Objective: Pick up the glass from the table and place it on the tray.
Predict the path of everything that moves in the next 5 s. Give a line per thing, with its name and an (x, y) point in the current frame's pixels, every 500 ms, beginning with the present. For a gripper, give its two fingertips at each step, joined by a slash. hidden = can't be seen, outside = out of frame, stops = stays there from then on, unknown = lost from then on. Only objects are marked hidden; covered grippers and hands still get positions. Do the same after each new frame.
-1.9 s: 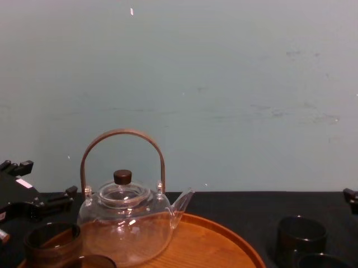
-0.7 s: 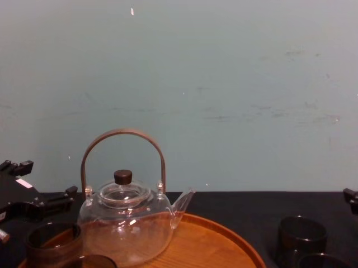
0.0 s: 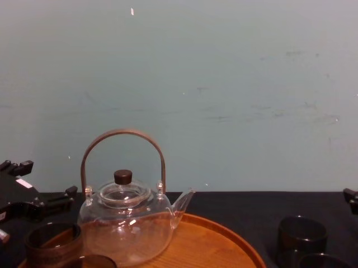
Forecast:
right gripper: (345, 194)/(357, 170) (347, 203)/(357, 178) outside outside outside outside outside outside outside (302, 267)/(329, 267) (302, 267)/(329, 267)

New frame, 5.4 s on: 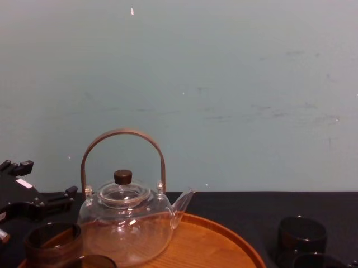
dark tinted glass cup: (318, 264) (312, 260) (277, 249) (233, 254) (208, 257) (184, 260) (182, 265) stops
right gripper: (302, 267)/(329, 267) (291, 267)/(319, 258) (257, 267)/(284, 237) (214, 267)/(242, 246) (190, 267)/(219, 252) (167, 267)/(196, 259) (162, 267)/(191, 267) (154, 267)/(193, 267) (183, 259)/(223, 248) (222, 248)/(260, 224) (269, 240)/(306, 207)

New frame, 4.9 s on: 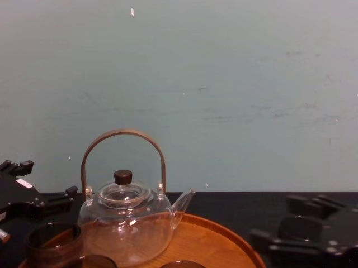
right gripper: (253, 239)/(289, 204) (326, 245)/(356, 218) (331, 244)/(357, 220) (319, 239)/(355, 219) (306, 243)/(342, 223) (294, 245)/(330, 226) (283, 245)/(319, 226) (278, 246)/(313, 227) (278, 245)/(312, 227) (277, 245)/(311, 228) (274, 241)/(308, 224)

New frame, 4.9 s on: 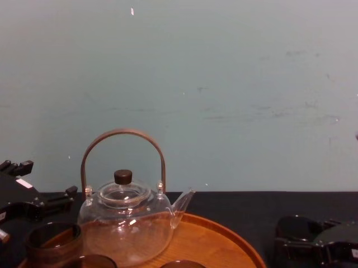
dark tinted glass cup: (299, 243) (288, 230) (252, 226) (228, 226) (225, 233) (222, 240) (221, 245) stops
right gripper: (276, 245)/(310, 228) (267, 228)/(299, 210) (230, 227)/(263, 205) (206, 227)/(239, 204) (202, 235)/(236, 211) (201, 236)/(237, 210) (209, 212)/(246, 187) (224, 172)/(261, 151) (302, 159)/(341, 138) (348, 190)/(357, 168) (351, 197)/(357, 175)

